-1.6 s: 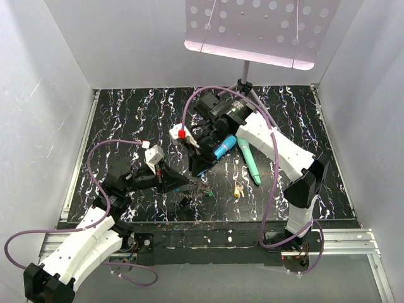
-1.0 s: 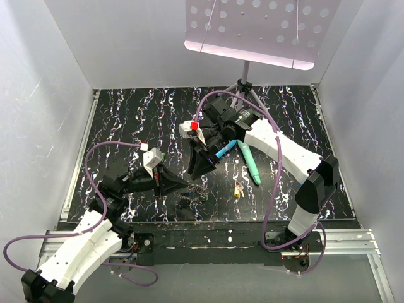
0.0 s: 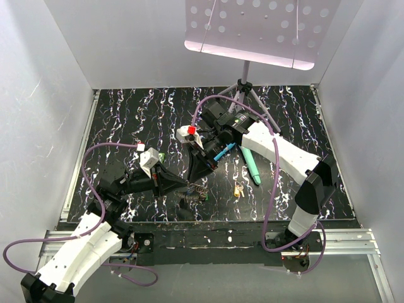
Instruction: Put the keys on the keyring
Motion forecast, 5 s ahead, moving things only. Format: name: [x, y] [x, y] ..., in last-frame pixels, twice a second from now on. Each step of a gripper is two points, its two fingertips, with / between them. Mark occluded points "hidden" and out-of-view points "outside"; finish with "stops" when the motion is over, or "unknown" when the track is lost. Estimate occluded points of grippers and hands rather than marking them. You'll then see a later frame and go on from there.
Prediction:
robot's left gripper: [187, 183]/[187, 183] [187, 182]/[187, 184] [176, 174]/[181, 184] [182, 178]/[187, 181] [187, 179]/[190, 181] [182, 181]/[186, 183] [183, 182]/[186, 184] [177, 180]/[182, 183] [183, 183]/[187, 185] stops

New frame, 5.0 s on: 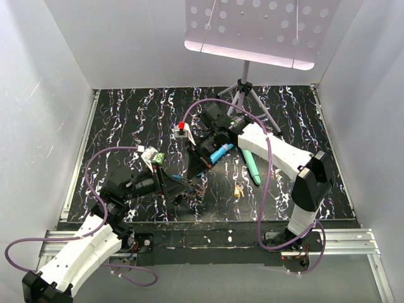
large keyring with small rings and keys: [190, 190] [190, 190] [191, 191] [190, 189] [191, 186] [194, 189] [195, 189] [195, 189] [195, 190] [191, 192] [191, 181]
robot's left gripper: [185, 184]/[189, 186] [187, 185]/[190, 187] [190, 183]/[192, 186] [189, 190]/[192, 194] [175, 181]/[180, 189] [188, 174]/[190, 179] [191, 176]/[192, 180] [193, 178]/[194, 180] [192, 180]/[193, 180] [186, 181]/[186, 182] [185, 170]/[185, 171]
robot's right gripper: [187, 178]/[187, 178] [187, 178]/[187, 178] [187, 177]/[187, 177] [187, 177]/[187, 177] [191, 175]/[191, 175] [193, 176]/[193, 176] [192, 177]/[192, 177] [194, 178]/[194, 178] [193, 178]/[193, 178] [196, 172]/[191, 166] [190, 165]/[186, 159]

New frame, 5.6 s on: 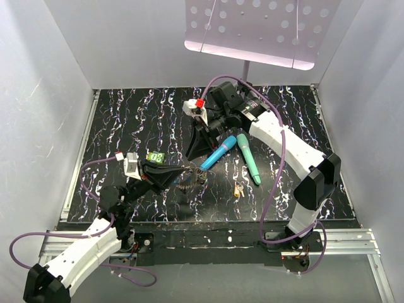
robot's left gripper: [183, 167]/[183, 168] [183, 166]/[183, 166] [183, 166]/[183, 167] [184, 167]/[184, 168] [184, 168]/[184, 169] [172, 165]/[181, 180] [180, 165]/[185, 173] [184, 165]/[188, 172] [186, 166]/[188, 170] [185, 167]/[187, 170] [185, 170]/[186, 171]
robot's right gripper: [187, 159]/[185, 156] [186, 164]/[185, 162] [187, 167]/[185, 164] [186, 167]/[185, 166] [184, 168]/[184, 168] [185, 163]/[185, 163] [190, 166]/[190, 166] [189, 167]/[189, 167] stops

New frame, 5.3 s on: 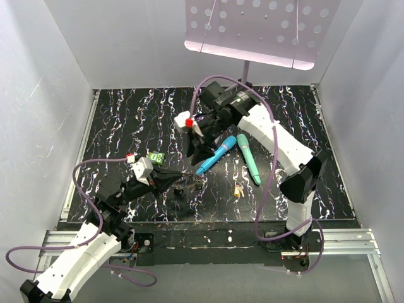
robot's left gripper: [182, 173]/[182, 174] [181, 171]/[181, 171] [181, 171]/[182, 172] [181, 171]/[182, 172] [181, 170]/[181, 171] [175, 165]/[181, 177] [171, 169]/[181, 185] [181, 170]/[186, 180] [184, 171]/[186, 175] [186, 173]/[187, 175] [183, 177]/[184, 178]
robot's right gripper: [191, 165]/[187, 158] [195, 169]/[189, 162] [189, 164]/[187, 161] [186, 168]/[184, 166] [184, 172]/[184, 171] [188, 175]/[188, 175] [187, 175]/[187, 175] [188, 174]/[188, 174] [187, 174]/[187, 174] [188, 173]/[188, 173] [189, 172]/[185, 166]

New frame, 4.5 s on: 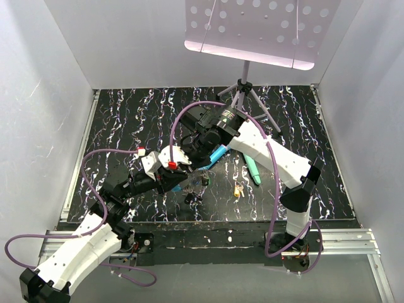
large keyring with small rings and keys: [192, 185] [189, 189] [189, 187] [189, 183] [185, 181] [181, 179] stops
robot's left gripper: [186, 174]/[187, 176] [183, 177]/[183, 178] [181, 175]/[181, 176] [180, 169]/[180, 170] [177, 165]/[177, 166] [176, 162]/[177, 163] [175, 164]/[176, 165] stops
robot's right gripper: [188, 173]/[188, 173] [189, 171]/[186, 164] [194, 169]/[189, 163] [194, 175]/[190, 170] [188, 178]/[184, 174] [181, 176]/[178, 171] [183, 158]/[181, 154] [182, 152]/[181, 149] [180, 167]/[178, 163] stops

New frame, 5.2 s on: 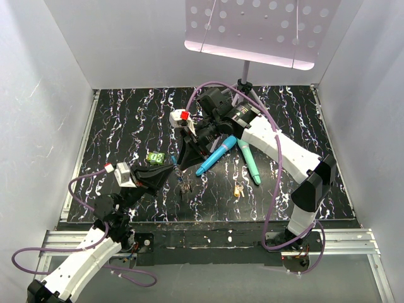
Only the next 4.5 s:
large keyring with small rings and keys: [181, 177] [179, 178] [177, 182] [177, 182] [176, 185] [176, 183] [177, 182] [176, 182] [173, 181] [174, 184]
robot's right gripper: [179, 169]/[177, 164] [185, 162]/[183, 156] [190, 164]/[187, 159] [188, 169]/[185, 163] [185, 173]/[183, 166] [181, 180]/[179, 172] [180, 179]/[179, 174] [177, 179]/[177, 176] stops

